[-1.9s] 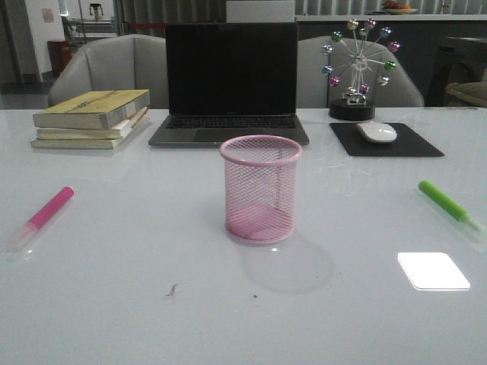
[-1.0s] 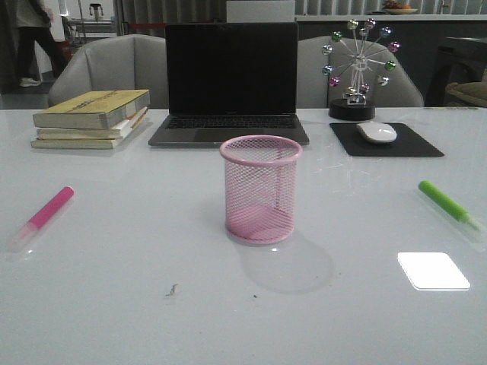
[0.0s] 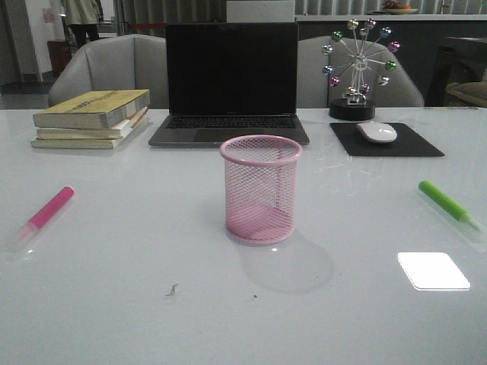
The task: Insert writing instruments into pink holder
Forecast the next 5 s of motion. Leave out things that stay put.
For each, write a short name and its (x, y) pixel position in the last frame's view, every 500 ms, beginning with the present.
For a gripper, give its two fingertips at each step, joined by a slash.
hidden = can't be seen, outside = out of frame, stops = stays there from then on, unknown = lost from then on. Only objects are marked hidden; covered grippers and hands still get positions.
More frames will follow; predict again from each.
green highlighter pen: (452, 207) (452, 207) (452, 207) (452, 207) (452, 207) (452, 207) (449, 207) (436, 179) (355, 54) (272, 77) (258, 99)
robot's right gripper: outside outside outside outside (457, 139)/outside (427, 197)/(469, 197) (432, 213)/(461, 212) (423, 189)/(445, 188) (348, 21)/(370, 21) (245, 64)/(267, 63) (243, 79)/(264, 78)

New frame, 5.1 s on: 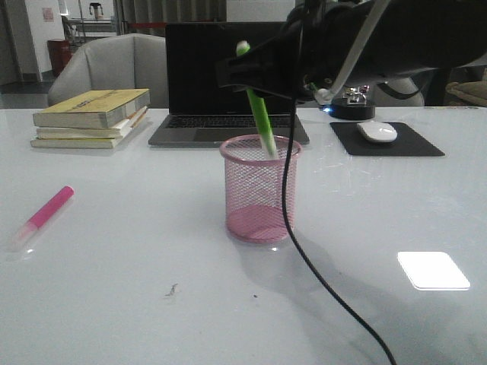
green highlighter pen: (258, 101) (254, 176) (262, 174) stops
pink highlighter pen: (41, 218) (41, 218) (41, 218) (41, 218) (41, 218) (41, 218) (41, 218) (41, 214) (48, 189) (55, 164) (112, 141)
robot's left gripper: outside outside outside outside outside outside (31, 152)/(65, 150) (44, 212)/(73, 211) (52, 212)/(69, 212) (62, 184)/(76, 183) (118, 18)/(133, 17)
robot's right gripper: (240, 83)/(267, 81) (322, 65)/(358, 63) outside outside outside outside outside outside stops

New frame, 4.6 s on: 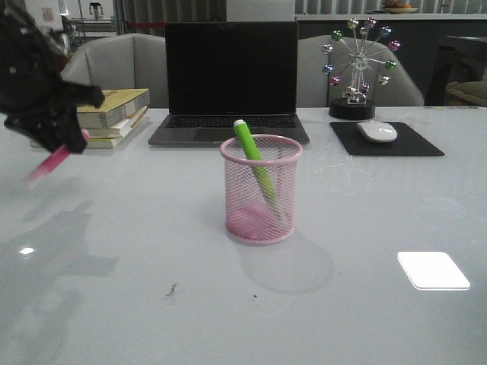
pink highlighter pen: (56, 158) (128, 137) (199, 115) (270, 93) (272, 127) (272, 161) (272, 176) stops
robot's left gripper: (66, 146)/(80, 146) outside outside (279, 69)/(296, 68) (270, 63)/(304, 61) outside outside outside outside stops

